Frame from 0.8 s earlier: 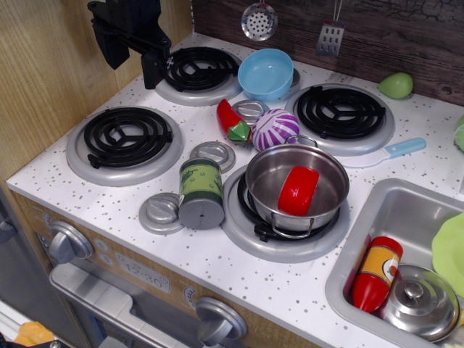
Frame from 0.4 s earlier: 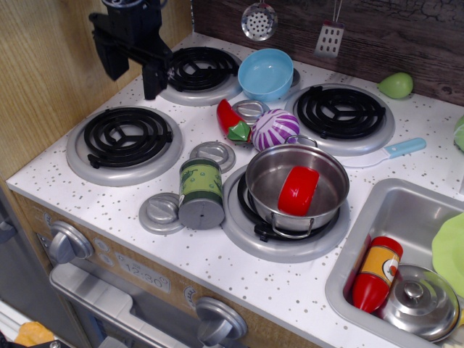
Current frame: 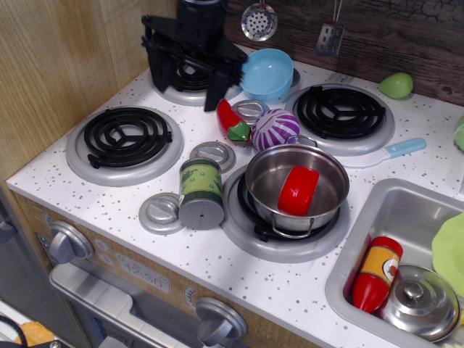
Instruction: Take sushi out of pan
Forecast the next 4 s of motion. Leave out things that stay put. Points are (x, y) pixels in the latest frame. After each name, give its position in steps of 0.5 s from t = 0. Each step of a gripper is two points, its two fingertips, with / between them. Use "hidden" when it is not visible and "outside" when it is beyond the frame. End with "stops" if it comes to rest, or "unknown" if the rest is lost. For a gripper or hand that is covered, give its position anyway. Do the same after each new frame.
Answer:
red and white toy sushi: (298, 191) (298, 191) (298, 191) (301, 191) (294, 185) (282, 153) (229, 113) (170, 106) (143, 122)
black robot gripper: (161, 90)/(210, 109) (248, 126)/(308, 143) (272, 159)/(328, 176) (272, 178)/(325, 198) (271, 177)/(315, 194) (264, 147)/(303, 164) (216, 106)/(248, 126) (162, 101)/(190, 119) (131, 111)/(161, 129)

